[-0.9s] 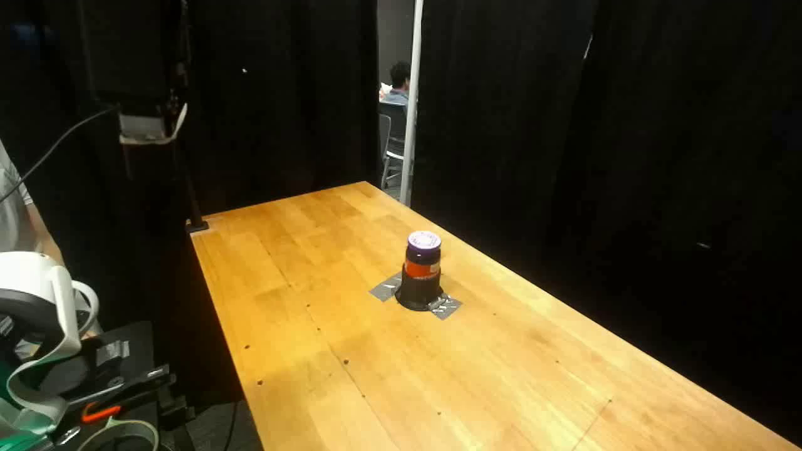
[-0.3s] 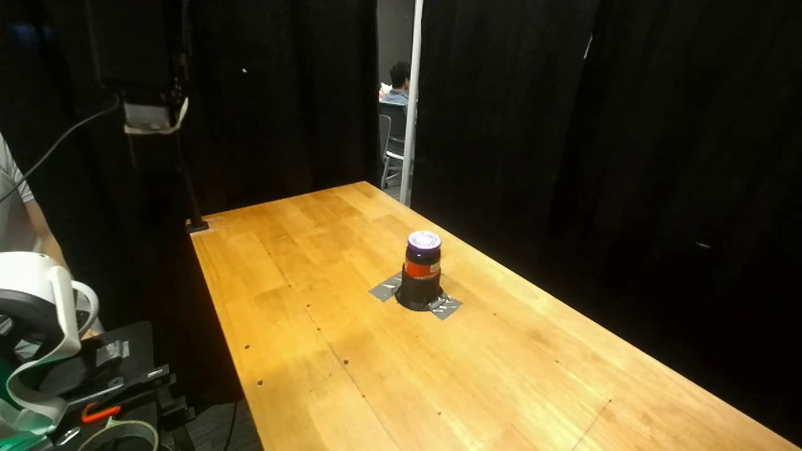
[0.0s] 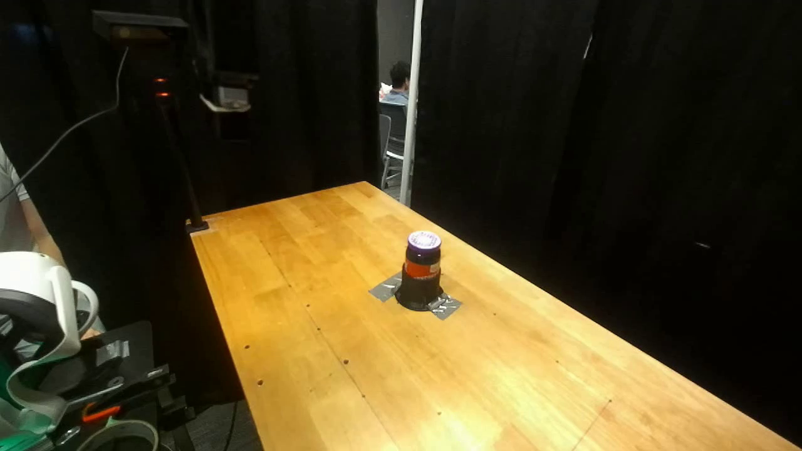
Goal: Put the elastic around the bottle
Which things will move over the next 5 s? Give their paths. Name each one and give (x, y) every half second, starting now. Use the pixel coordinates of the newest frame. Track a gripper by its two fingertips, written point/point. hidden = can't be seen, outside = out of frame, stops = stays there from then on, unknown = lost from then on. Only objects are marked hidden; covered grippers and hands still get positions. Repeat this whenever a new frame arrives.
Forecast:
thin beige elastic band: (226, 105) (339, 131) (396, 180) (425, 223) (432, 244) (435, 258) (431, 266) (419, 268) (410, 268) (413, 259) (422, 257)
gripper: (234, 141)/(220, 125) (359, 151)/(325, 146) (415, 193)/(385, 183) (443, 230)/(413, 217) (445, 251)/(418, 233) (450, 266)/(426, 246) (441, 273)/(419, 252) (423, 275)/(402, 253) (403, 285)/(391, 269) (401, 275)/(399, 272) (405, 273)/(401, 269)

